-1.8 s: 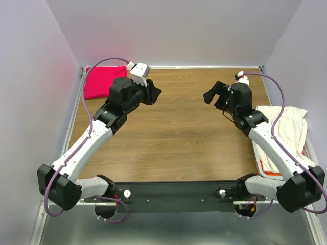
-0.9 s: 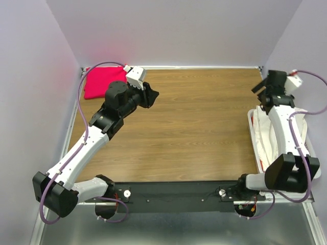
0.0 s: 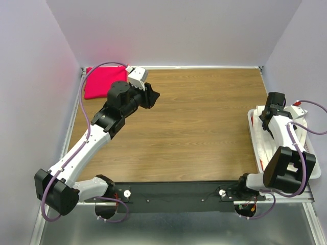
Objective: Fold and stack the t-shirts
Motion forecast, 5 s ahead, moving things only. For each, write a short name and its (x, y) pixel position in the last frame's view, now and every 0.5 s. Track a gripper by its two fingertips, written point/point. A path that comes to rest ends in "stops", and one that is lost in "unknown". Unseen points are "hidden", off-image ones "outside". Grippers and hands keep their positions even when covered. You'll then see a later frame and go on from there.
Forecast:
white t-shirt: (281, 138) (281, 138) (275, 127) (207, 103) (196, 112) (206, 121) (208, 122) stops
robot's left gripper: (154, 92)/(160, 94) (154, 92)/(161, 94) (154, 92)/(161, 94) (147, 89)/(154, 90) (131, 85)/(139, 85) (141, 92)/(148, 92) (157, 110)/(163, 109) (172, 112)/(179, 110) (178, 110)/(180, 109) (165, 105)/(170, 104) (167, 107)/(171, 106)
robot's right gripper: (268, 123)/(278, 137) (273, 129)/(273, 129) (276, 90)/(276, 90) (193, 59)/(193, 59) (205, 85)/(205, 85) (212, 105)/(222, 109) (196, 131)/(207, 134) (194, 131)/(205, 134) (194, 133)/(205, 136) (203, 138)/(203, 138) (204, 137)/(204, 137)

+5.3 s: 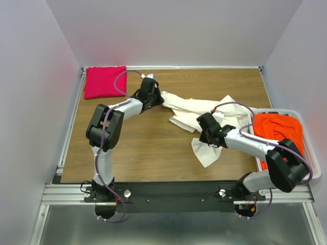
white t-shirt: (208, 121) (185, 127) (179, 128) (179, 128) (179, 128) (180, 128) (182, 129) stops
robot's left gripper: (163, 100)/(163, 100) (136, 88)/(136, 88) (129, 106)/(129, 106) (129, 109)/(129, 109) (129, 109)/(129, 109) (128, 110)/(128, 110) (121, 119)/(127, 115) (122, 136)/(128, 132) (118, 135)/(124, 130) (122, 132)/(128, 127) (125, 128)/(126, 128)
robot's right gripper: (203, 138)/(203, 138) (193, 151)/(193, 151) (199, 128)/(210, 132) (216, 113)/(225, 119) (213, 115)/(216, 117) (219, 106)/(219, 106) (232, 95)/(232, 95) (232, 100)/(232, 100) (231, 101)/(231, 101) stops

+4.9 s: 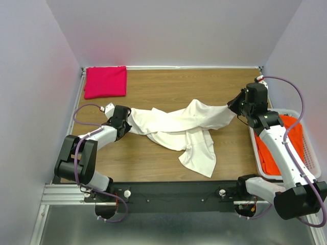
white t-shirt: (182, 131) (184, 130) (180, 114) (183, 102) (171, 83) (176, 48) (176, 96) (178, 105) (179, 107) (179, 109) (180, 106)
robot's left gripper: (125, 129)/(126, 128) (123, 108)/(123, 108) (90, 69)/(90, 69) (91, 48)/(91, 48) (100, 11)/(100, 11) (96, 43)/(96, 43) (114, 114)/(114, 114) (112, 119)/(112, 119) (109, 123)/(109, 123) (113, 118)/(113, 118) (122, 104)/(122, 104)
robot's right gripper: (229, 103)/(229, 103) (229, 99)/(229, 99) (250, 68)/(250, 68) (252, 33)/(252, 33) (233, 12)/(233, 12) (243, 44)/(243, 44) (221, 131)/(221, 131) (223, 137)/(223, 137) (227, 145)/(227, 145) (226, 139)/(226, 139) (226, 119)/(226, 119)

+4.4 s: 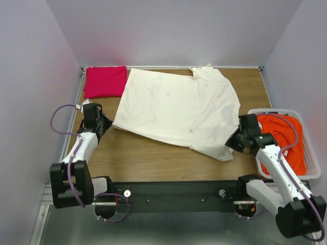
white t-shirt: (179, 109) (180, 106) (180, 104) (180, 101) stops
robot's left gripper: (111, 121)/(111, 121) (122, 105)/(122, 105) (121, 101)/(121, 101) (119, 102)/(119, 102) (119, 102)/(119, 102) (118, 99)/(118, 99) (118, 97)/(118, 97) (119, 96)/(119, 96) (112, 100)/(119, 92) (117, 121)/(123, 114) (118, 117)/(122, 112)
robot's right gripper: (227, 144)/(227, 144) (226, 122)/(226, 122) (226, 115)/(226, 115) (231, 114)/(231, 114) (228, 110)/(228, 110) (227, 110)/(227, 110) (228, 110)/(228, 110) (228, 110)/(228, 110) (219, 101)/(232, 109) (187, 114)/(201, 117) (186, 117)/(199, 120)

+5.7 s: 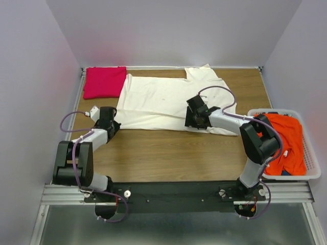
white t-shirt: (178, 104) (172, 119) stops
robot's left gripper: (116, 127)/(116, 127) (107, 135)/(107, 135) (102, 131)/(108, 123) (118, 113)/(127, 108) (122, 99)/(132, 97) (122, 103)/(132, 101) (124, 104)/(134, 102) (130, 113)/(139, 112) (138, 126)/(146, 124) (135, 128)/(142, 124) (133, 136)/(138, 131)
robot's right gripper: (187, 125)/(199, 127) (180, 146)/(192, 146) (191, 137)/(205, 141) (207, 145)/(218, 151) (210, 145)/(217, 149) (212, 141)/(213, 141) (207, 118)/(207, 118) (204, 108)/(205, 109) (209, 117)/(217, 121) (209, 141)/(217, 146) (212, 134)/(222, 143)

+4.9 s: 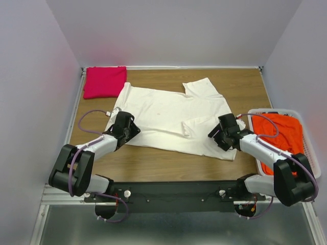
white t-shirt: (172, 120) (176, 119) (176, 120) (176, 120) (175, 121) (176, 125) (177, 128) stops
robot's left gripper: (133, 134)/(139, 129) (131, 141)/(136, 136) (129, 128)/(137, 122) (134, 128)/(142, 122) (132, 135)/(139, 129) (128, 141)/(135, 135) (124, 126)/(131, 119) (116, 92)/(124, 88) (121, 89)/(127, 86) (124, 89)/(129, 87) (124, 92)/(128, 90)
robot's right gripper: (210, 136)/(219, 145) (215, 131)/(225, 140) (202, 129)/(216, 135) (171, 135)/(186, 135) (169, 137)/(185, 135) (171, 145)/(187, 142) (182, 137)/(198, 139) (179, 111)/(195, 114) (174, 116)/(190, 118) stops

